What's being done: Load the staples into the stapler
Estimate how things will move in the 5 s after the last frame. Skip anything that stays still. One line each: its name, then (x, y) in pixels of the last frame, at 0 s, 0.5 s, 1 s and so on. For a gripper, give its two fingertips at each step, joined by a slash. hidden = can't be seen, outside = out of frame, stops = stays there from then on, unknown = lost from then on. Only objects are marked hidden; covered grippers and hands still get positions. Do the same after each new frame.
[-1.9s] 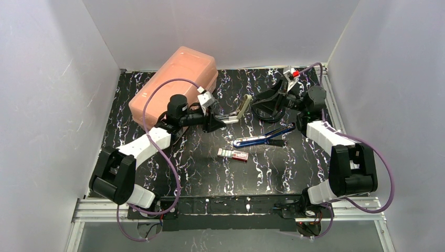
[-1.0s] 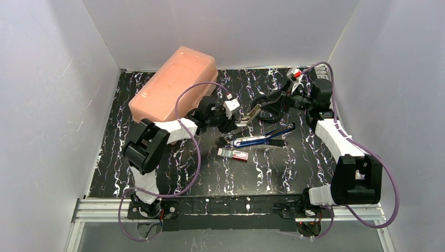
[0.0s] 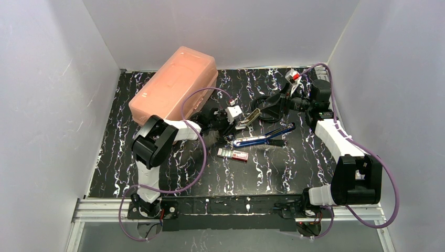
beige stapler: (248, 120) (240, 125) stops
robot's left gripper: (234, 125)/(236, 130) (231, 128)/(234, 134) (225, 119)/(233, 133) (215, 134)/(221, 149) (219, 147)/(223, 151) (224, 148)/(226, 149) (222, 149)/(225, 151) stops
robot's right gripper: (261, 108)/(266, 100) (261, 109)/(266, 100) (261, 118)/(267, 109) (244, 147)/(247, 136) (244, 151)/(246, 141) (246, 149)/(248, 138) stops

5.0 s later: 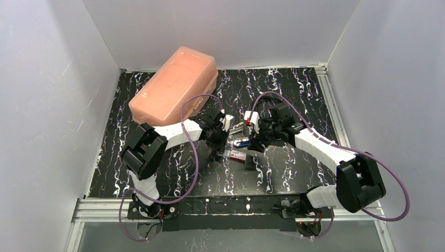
robot's left gripper: (221, 151)/(223, 152) (221, 150)/(223, 151) (220, 150)/(223, 151) (220, 149)/(222, 150) (218, 149)/(222, 151) (219, 149)/(221, 150) (218, 148)/(221, 150) (218, 148)/(220, 149) (218, 149)/(220, 150) (218, 144)/(219, 144) (210, 144)/(211, 145)

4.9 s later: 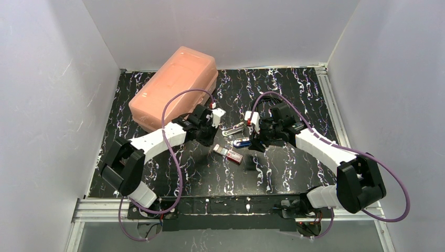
robot's left gripper: (211, 142)/(213, 143) (204, 145)/(211, 149) (204, 146)/(210, 150) (204, 148)/(209, 151) (204, 148)/(210, 151) (204, 146)/(209, 149) (204, 146)/(207, 148) (204, 148)/(206, 149) (221, 135)/(222, 136) (229, 136)/(229, 137) (230, 140)/(230, 140)
robot's right gripper: (248, 148)/(251, 137) (248, 148)/(251, 137) (248, 148)/(251, 137) (249, 148)/(251, 137) (249, 148)/(251, 137) (249, 148)/(252, 137) (249, 149)/(252, 138) (249, 148)/(251, 138) (241, 132)/(240, 119) (243, 142)/(239, 130) (239, 139)/(235, 129)

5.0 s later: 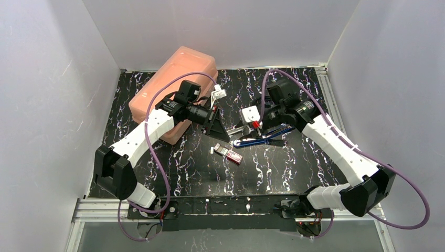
silver staple strip: (229, 141) (230, 143) (230, 144) (230, 145) (230, 145) (231, 144) (235, 138) (232, 125) (229, 120) hidden hidden
robot's left gripper: (230, 140)/(230, 140) (230, 141)/(230, 142) (230, 142)/(230, 142) (230, 143)/(231, 144) (230, 144)/(230, 144) (229, 142)/(230, 143) (216, 119)/(222, 127) (216, 110)/(220, 126) (228, 113)/(227, 127) (230, 115)/(229, 124) (230, 116)/(228, 123)
robot's right gripper: (238, 139)/(235, 129) (234, 141)/(232, 135) (233, 142)/(232, 138) (233, 141)/(232, 140) (233, 141)/(232, 141) (233, 142)/(233, 142) (236, 141)/(236, 141) (235, 123)/(235, 123) (232, 120)/(232, 120) stops

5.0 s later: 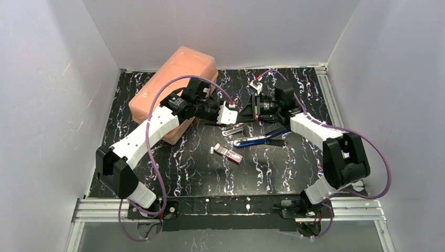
robot's left gripper: (230, 116)/(228, 123) (229, 117)/(228, 122) (229, 118)/(228, 121) (228, 124)/(228, 127) (240, 138)/(241, 141) (245, 135)/(246, 137) (245, 136)/(246, 138) stops
robot's right gripper: (233, 120)/(233, 120) (233, 119)/(233, 119) (232, 119)/(234, 121) (248, 116)/(251, 114) (271, 113)/(277, 109) (279, 118)/(285, 115) stops

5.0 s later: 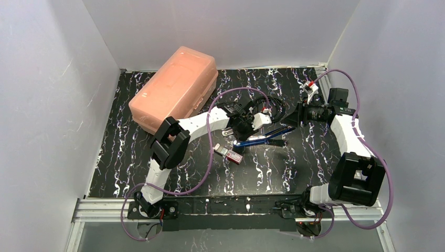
robot's left gripper: (244, 138)/(245, 141) (243, 136)/(246, 143) (237, 132)/(241, 144) (215, 139)/(219, 150) (203, 146)/(211, 155) (205, 149)/(214, 155) (205, 148)/(213, 153) (206, 148)/(212, 152) (208, 149)/(211, 151) (209, 150)/(211, 151) (204, 150)/(206, 151)
robot's right gripper: (281, 120)/(286, 117) (281, 121)/(286, 117) (285, 120)/(292, 116) (268, 126)/(273, 120) (267, 128)/(273, 122) (267, 129)/(273, 122) (268, 130)/(273, 123) (268, 130)/(273, 123) (268, 130)/(273, 123) (268, 130)/(273, 123) (264, 126)/(270, 120)

